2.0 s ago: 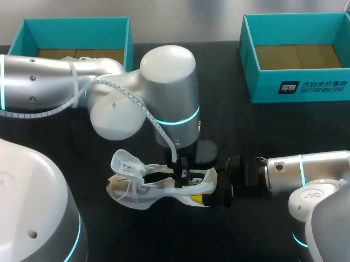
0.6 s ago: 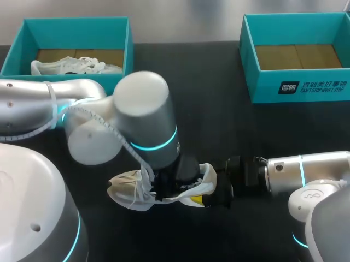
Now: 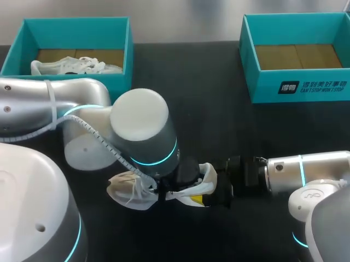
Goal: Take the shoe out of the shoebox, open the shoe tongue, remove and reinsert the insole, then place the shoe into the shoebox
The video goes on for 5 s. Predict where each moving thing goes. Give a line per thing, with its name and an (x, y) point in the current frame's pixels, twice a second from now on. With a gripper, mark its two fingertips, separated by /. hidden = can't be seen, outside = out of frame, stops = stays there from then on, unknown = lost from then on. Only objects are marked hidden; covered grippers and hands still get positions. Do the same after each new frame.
blue insole: hidden hidden (167, 182) (167, 180) (167, 179) (167, 180) (167, 181) (166, 178) (166, 173) (168, 172) (180, 170)
robot's left gripper: (171, 185)/(170, 197) (173, 186)/(173, 187) (167, 179)/(167, 180) (166, 176)/(166, 176) (163, 175)/(163, 176) (171, 175)/(170, 188) (172, 178)/(172, 183) (172, 177)/(172, 179) (166, 171)/(166, 173) (175, 169)/(175, 170) (188, 167)/(189, 168)

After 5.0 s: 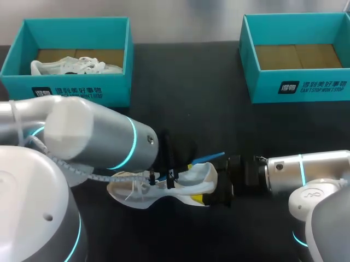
blue insole: (180, 170) (184, 173) (185, 175) (185, 176) (185, 176) (185, 176) (185, 175) (189, 169) (196, 160) (207, 150) (218, 140)
robot's left gripper: (188, 167)/(189, 168) (191, 160)/(195, 178) (184, 156)/(194, 187) (187, 163)/(194, 183) (191, 168)/(197, 184) (192, 170)/(198, 183) (192, 168)/(197, 179) (197, 169)/(197, 171) (208, 155)/(209, 157) (220, 146)/(221, 148) (230, 138)/(231, 139)

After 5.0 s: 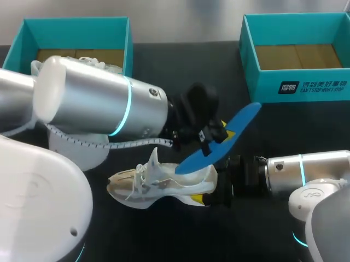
blue insole: (218, 140) (222, 115) (220, 92) (207, 83) (190, 82) (177, 85) (171, 91) (164, 98) (158, 98) (156, 98) (164, 99)
robot's left gripper: (230, 138)/(231, 139) (234, 113)/(236, 114) (229, 88)/(230, 90) (212, 82)/(211, 84) (195, 79)/(194, 81) (172, 79)/(171, 80) (164, 88)/(163, 90) (163, 87)/(162, 88) (158, 92)/(157, 93) (156, 89)/(156, 90) (167, 90)/(166, 91)

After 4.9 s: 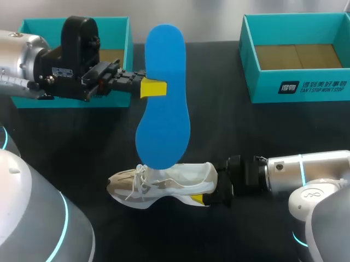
robot's right gripper: (191, 200)/(193, 177) (194, 202)/(196, 176) (200, 199)/(201, 173) (205, 192)/(206, 166) (208, 186)/(211, 162) (207, 184)/(210, 159) (208, 187)/(211, 161) (201, 184)/(205, 157) (194, 177)/(196, 150) (188, 179)/(189, 153) (183, 181)/(184, 158)

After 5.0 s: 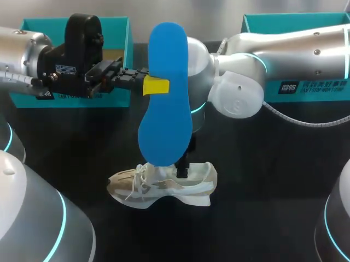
white sneaker: (162, 186) (163, 184) (163, 183) (173, 186) (173, 187) (180, 188) (187, 190) (193, 188) (192, 189) (189, 191) (187, 193)
blue insole: (166, 97) (166, 97) (166, 97) (166, 97) (166, 97) (143, 93) (121, 90) (110, 92) (110, 93) (108, 93) (102, 94)
robot's left gripper: (169, 88)/(168, 89) (169, 88)/(168, 89) (169, 88)/(168, 89) (169, 88)/(168, 89) (169, 88)/(168, 89) (156, 72)/(155, 73) (119, 74)/(118, 75) (108, 83)/(107, 84) (108, 84)/(107, 85) (106, 78)/(105, 79) (91, 83)/(90, 84)
robot's right gripper: (183, 181)/(184, 158) (182, 174)/(182, 170) (182, 171)/(182, 170) (187, 170)/(186, 169) (187, 170)/(186, 169) (186, 169)/(185, 168) (191, 167)/(190, 166) (193, 160)/(191, 160) (186, 165)/(184, 164) (181, 170)/(180, 170) (178, 173)/(176, 173)

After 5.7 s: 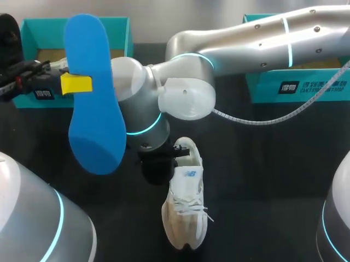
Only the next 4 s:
white sneaker: (185, 196) (184, 195) (180, 191) (182, 189) (175, 185) (174, 184) (171, 182) (164, 177) (164, 174)
blue insole: (94, 96) (96, 97) (96, 96) (98, 95) (98, 95) (100, 94) (105, 93) (108, 92) (108, 91)
robot's left gripper: (92, 86)/(91, 87) (94, 87)/(93, 88) (94, 87)/(93, 88) (95, 86)/(94, 87) (97, 86)/(95, 87) (97, 87)/(96, 87) (104, 85)/(103, 86) (106, 83)/(105, 84) (106, 83)/(105, 84)
robot's right gripper: (173, 177)/(171, 178) (172, 177)/(171, 177) (178, 170)/(176, 169) (180, 169)/(178, 169) (181, 167)/(180, 167) (186, 169)/(184, 168) (187, 164)/(186, 163) (184, 171)/(184, 170) (188, 174)/(189, 172)

